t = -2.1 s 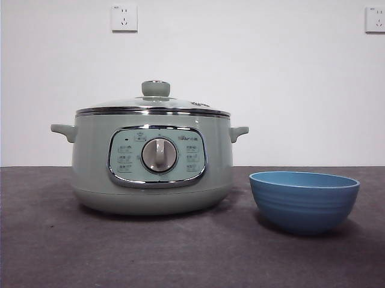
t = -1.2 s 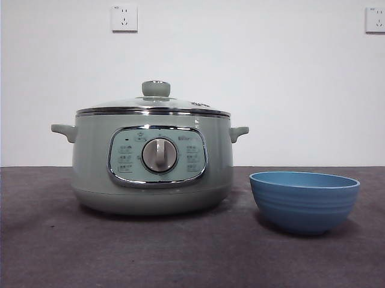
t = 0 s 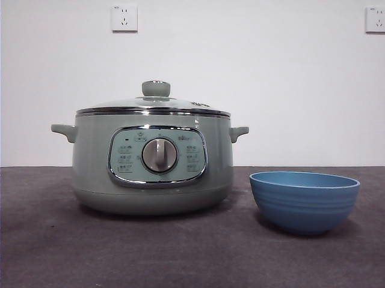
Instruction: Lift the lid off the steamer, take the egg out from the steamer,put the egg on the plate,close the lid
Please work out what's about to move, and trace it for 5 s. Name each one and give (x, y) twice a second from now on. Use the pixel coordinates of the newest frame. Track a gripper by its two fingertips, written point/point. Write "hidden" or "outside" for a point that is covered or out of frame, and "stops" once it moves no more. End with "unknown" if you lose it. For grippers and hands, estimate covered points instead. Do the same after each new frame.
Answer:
glass lid with knob: (153, 102) (153, 102) (153, 102) (153, 102) (153, 102) (153, 102) (153, 102) (153, 102) (153, 100) (147, 82) (130, 41)
left gripper: outside outside (72, 14)/(106, 6) (121, 53)/(158, 37) (139, 86)/(174, 78) (145, 96)/(175, 91) (151, 96)/(171, 93) (153, 96)/(170, 94) (152, 93)/(169, 91) (146, 68)/(163, 66) (131, 22)/(149, 19)

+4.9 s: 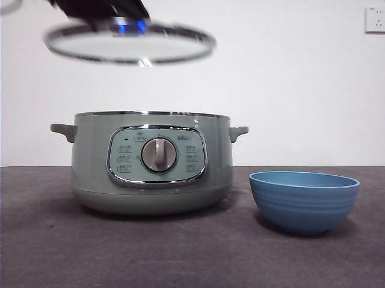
brown egg: hidden hidden hidden hidden hidden hidden (192, 45) hidden (307, 99) (299, 189) (296, 203)
right gripper: outside (247, 0)/(277, 49) (170, 48)/(219, 81) (132, 112)/(180, 130) (123, 158)/(163, 169) (128, 169)/(155, 176) (163, 77)/(191, 83) outside (282, 113)/(316, 110) (278, 204)/(307, 201) (273, 215)/(307, 212)

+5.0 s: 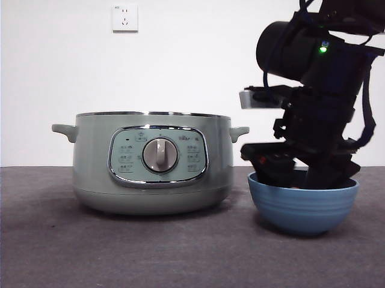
glass lid with knob: hidden hidden (131, 52) (145, 85) (146, 97) (153, 102) stops
left gripper: outside outside (126, 34)/(149, 30) (143, 69)/(163, 67) (146, 85)/(164, 83) (151, 93)/(169, 91) (153, 95)/(171, 93) (152, 95)/(170, 93) (151, 96)/(169, 94) (146, 96)/(172, 93) (133, 66)/(171, 54)
right gripper: (274, 218)/(306, 216) (263, 166)/(313, 161) outside outside outside outside outside outside outside outside outside

